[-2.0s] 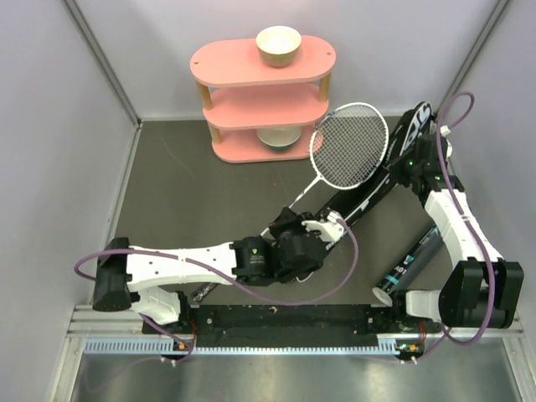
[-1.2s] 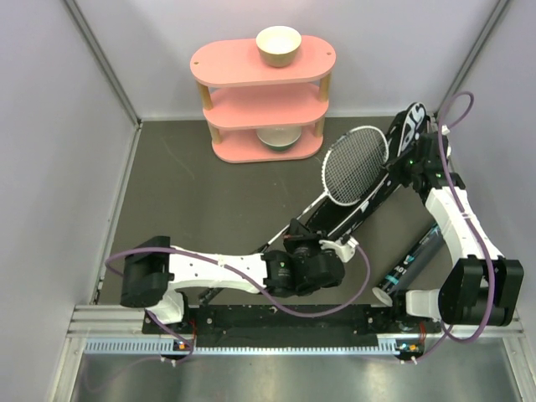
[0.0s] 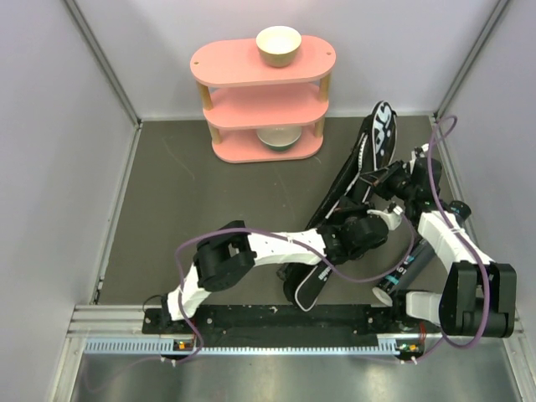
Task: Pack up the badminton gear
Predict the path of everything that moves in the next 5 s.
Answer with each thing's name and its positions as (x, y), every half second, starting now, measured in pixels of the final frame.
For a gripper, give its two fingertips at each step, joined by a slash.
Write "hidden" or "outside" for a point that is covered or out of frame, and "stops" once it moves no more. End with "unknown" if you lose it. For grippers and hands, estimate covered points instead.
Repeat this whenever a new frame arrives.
robot's left gripper: (343, 197)/(343, 197) (352, 216)/(352, 216) (339, 214)/(346, 224) (324, 244)/(331, 250) (327, 251)/(331, 253) (335, 236)/(337, 237) (333, 237)/(337, 239) (323, 201)/(342, 217) (320, 210)/(341, 221) (346, 217)/(363, 228) (345, 220)/(346, 221)

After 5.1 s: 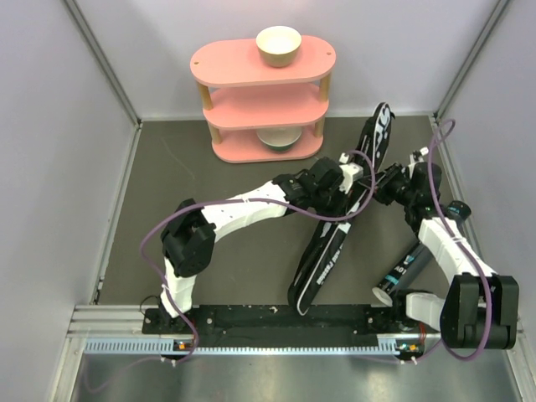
black racket bag: (342, 209) (334, 208) (333, 214) (337, 217) (331, 223) (332, 228) (330, 227) (331, 227) (332, 234) stops
robot's left gripper: (344, 220)/(344, 220) (328, 216)/(328, 216) (329, 223)/(329, 223) (329, 225)/(329, 225) (311, 184)/(329, 193) (331, 175)/(335, 176) (322, 160)/(322, 160) (326, 154)/(332, 156) (337, 141)/(341, 142) (350, 153)/(354, 154) (345, 150)/(353, 153)
robot's right gripper: (358, 180)/(360, 183) (355, 151)/(371, 161) (336, 166)/(363, 174) (350, 176)/(352, 177) (347, 180)/(347, 180) (343, 185)/(344, 185) (341, 184)/(342, 184) (342, 186)/(343, 186) stops

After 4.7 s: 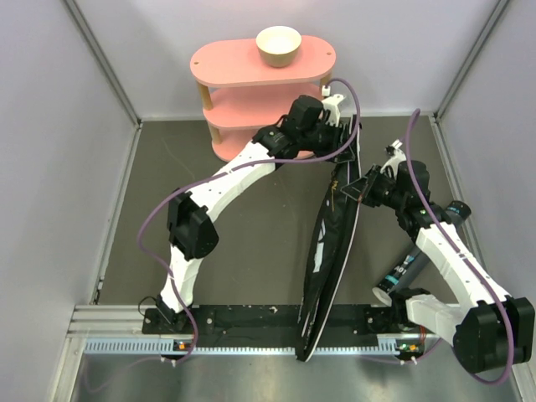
black racket bag: (332, 236) (332, 236) (331, 236) (330, 236) (332, 236) (329, 235) (328, 243) (327, 248) (326, 249) (326, 247) (332, 223)
robot's left gripper: (347, 155)/(352, 157) (346, 151)/(354, 153) (349, 154)/(353, 155) (350, 155)/(354, 157) (352, 160)/(352, 160) (352, 175)/(352, 175) (354, 179)/(354, 179) (356, 184)/(356, 184) (354, 187)/(354, 187) (346, 204)/(346, 204) (329, 236)/(329, 236)
robot's right gripper: (343, 188)/(343, 189) (343, 188)/(343, 189) (343, 189)/(344, 189) (343, 189)/(344, 190) (343, 190)/(344, 190) (345, 187)/(345, 188) (353, 183)/(366, 190) (359, 158)/(369, 165) (356, 165)/(357, 166) (360, 164)/(361, 165) (382, 154)/(383, 155)

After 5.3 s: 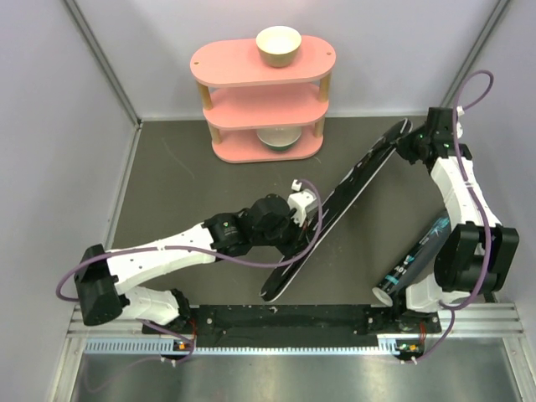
black racket bag: (337, 208) (340, 198) (342, 194) (345, 192) (341, 197) (346, 190) (351, 184) stops
robot's left gripper: (310, 248)/(310, 248) (289, 266)/(289, 266) (268, 289)/(268, 289) (285, 254)/(300, 263) (277, 246)/(297, 255) (292, 254)/(292, 254) (297, 254)/(297, 254) (297, 253)/(298, 253) (298, 255)/(299, 256) stops
robot's right gripper: (395, 145)/(395, 146) (400, 141)/(401, 142) (410, 134)/(411, 135) (410, 131)/(411, 132) (411, 131)/(412, 132) (378, 140)/(397, 150) (321, 198)/(337, 206) (324, 212)/(327, 214) (328, 215)/(329, 215) stops

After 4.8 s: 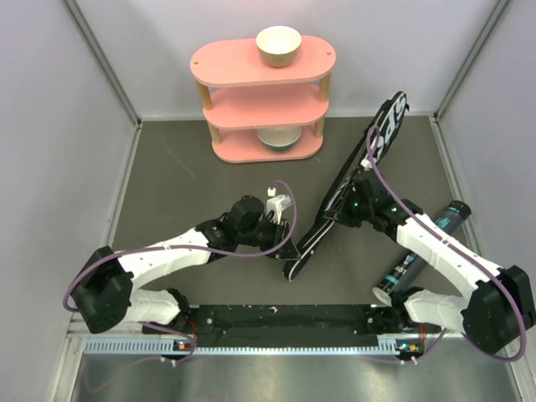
black racket bag: (350, 183) (348, 184) (349, 184) (348, 187) (350, 188) (346, 187) (342, 188) (340, 188) (338, 188) (340, 188) (355, 183)
robot's left gripper: (298, 256)/(300, 257) (298, 254)/(301, 255) (299, 255)/(299, 255) (281, 255)/(281, 255) (278, 249)/(290, 252) (297, 244)/(308, 253) (312, 249)/(316, 255) (312, 255)/(315, 260) (310, 258)/(311, 258) (309, 255)/(309, 256) (309, 264)/(309, 264)
robot's right gripper: (328, 215)/(329, 216) (328, 218)/(329, 218) (328, 218)/(329, 218) (329, 217)/(330, 217) (330, 217)/(331, 217) (329, 218)/(330, 218) (328, 220)/(329, 220) (327, 220)/(328, 220) (327, 220)/(327, 220) (327, 218)/(328, 218) (338, 211)/(339, 212)

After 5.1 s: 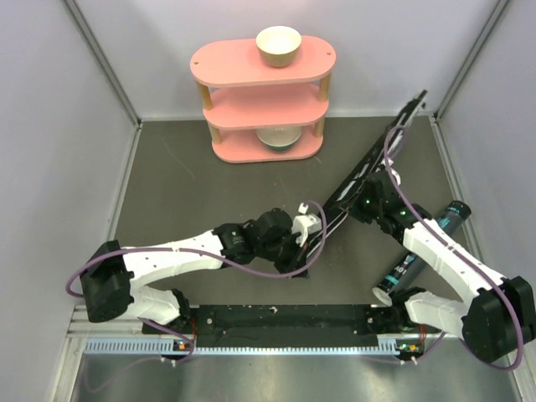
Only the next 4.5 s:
black racket bag: (358, 183) (373, 178) (376, 173) (378, 172) (379, 172) (378, 172) (378, 172) (377, 172) (374, 172) (370, 174)
robot's left gripper: (309, 276)/(309, 276) (301, 262)/(310, 268) (319, 232)/(324, 235) (321, 226)/(328, 234) (323, 234)/(329, 241) (319, 236)/(325, 243) (321, 236)/(326, 241) (321, 236)/(326, 242) (310, 233)/(316, 237) (316, 241)/(318, 243)

